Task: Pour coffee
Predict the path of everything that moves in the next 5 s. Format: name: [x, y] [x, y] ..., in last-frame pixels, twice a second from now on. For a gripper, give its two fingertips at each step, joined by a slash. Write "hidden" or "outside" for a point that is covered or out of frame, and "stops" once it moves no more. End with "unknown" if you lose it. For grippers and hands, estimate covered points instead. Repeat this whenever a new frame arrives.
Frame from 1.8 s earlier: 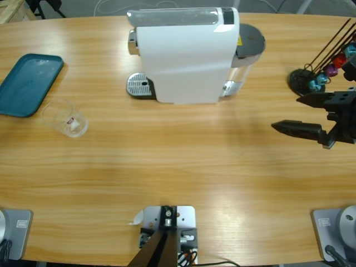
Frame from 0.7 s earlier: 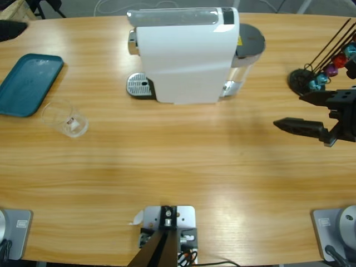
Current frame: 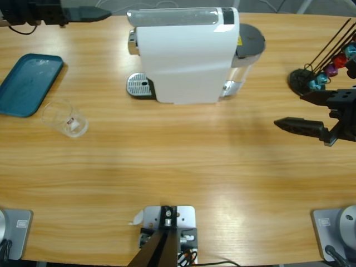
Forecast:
silver coffee machine lever: [172, 17] [173, 17] [173, 17] [174, 17] [179, 6] [202, 3] [211, 3] stops
left gripper: [112, 14]/[109, 12] [120, 14]/[117, 11] [127, 15]/[125, 11] [134, 15]/[132, 10] outside outside outside outside outside outside outside

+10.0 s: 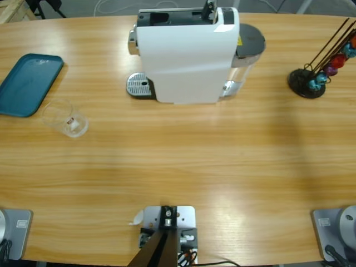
red coffee capsule: [338, 61] [295, 138] [262, 199] stops
orange coffee capsule: [355, 41] [352, 46] [350, 50] [350, 50] [349, 48] [350, 49] [350, 50] [350, 50] [347, 49] hidden hidden
blue coffee capsule: [349, 50] [344, 56] [340, 60] stops
right gripper: outside outside outside [340, 51]/[353, 40] [345, 52]/[351, 40] [345, 53]/[352, 41] [338, 53]/[352, 41] [340, 50]/[351, 41] [340, 55]/[346, 43] outside outside

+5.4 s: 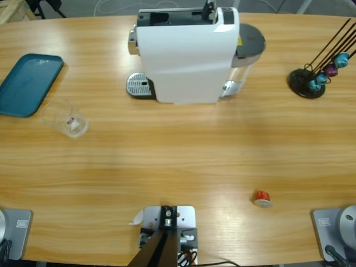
orange coffee capsule: hidden hidden [143, 24] hidden [148, 2] [151, 8] [152, 13] [153, 15] hidden hidden hidden
right gripper: outside outside [166, 37]/[156, 36] outside [158, 10]/[154, 6] [160, 18]/[157, 13] [161, 23]/[158, 17] [162, 23]/[159, 18] [154, 24]/[148, 15] outside outside

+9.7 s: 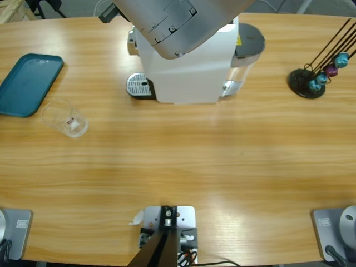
left gripper: outside outside outside outside [12, 87]/[0, 75] [38, 100]/[17, 85] [62, 110]/[37, 95] [74, 114]/[47, 100] [69, 112]/[42, 99] [65, 110]/[37, 98] [73, 117]/[47, 106]
right gripper: outside outside outside [251, 11]/[261, 2] [316, 112]/[353, 88] [314, 114]/[350, 90] [313, 114]/[348, 90] [312, 114]/[347, 90] [310, 115]/[345, 91] stops

